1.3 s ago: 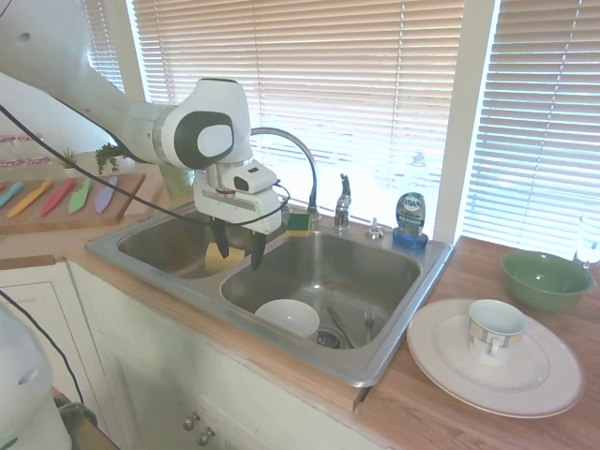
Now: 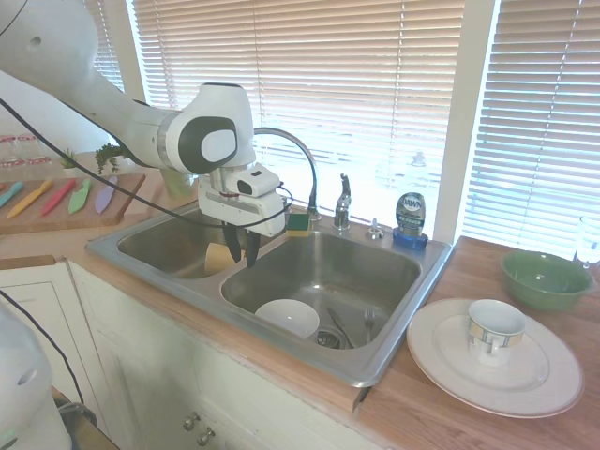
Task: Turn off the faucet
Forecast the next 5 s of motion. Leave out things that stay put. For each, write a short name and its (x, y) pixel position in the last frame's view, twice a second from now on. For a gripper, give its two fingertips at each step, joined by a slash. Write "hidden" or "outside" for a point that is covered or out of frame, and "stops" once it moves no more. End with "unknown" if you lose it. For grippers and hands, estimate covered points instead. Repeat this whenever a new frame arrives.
robot gripper: (237, 262)/(249, 267) (269, 238)/(275, 240) (299, 209)/(302, 210) (325, 177)/(328, 177) (338, 178)/(341, 178) (337, 197)/(340, 198) (329, 206)/(332, 207) (330, 194)/(333, 195) (347, 167)/(349, 168) (352, 176)/(355, 177) (351, 183)/(354, 184)

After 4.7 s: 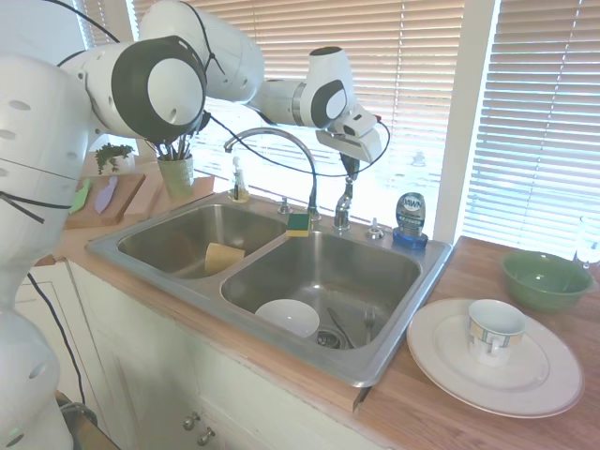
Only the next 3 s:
robot gripper: (352, 180)/(355, 181) (350, 186)/(352, 187) (341, 200)/(344, 201) (332, 214)/(335, 215) (319, 232)/(322, 233) (281, 244)/(284, 245) (256, 253)/(260, 254)

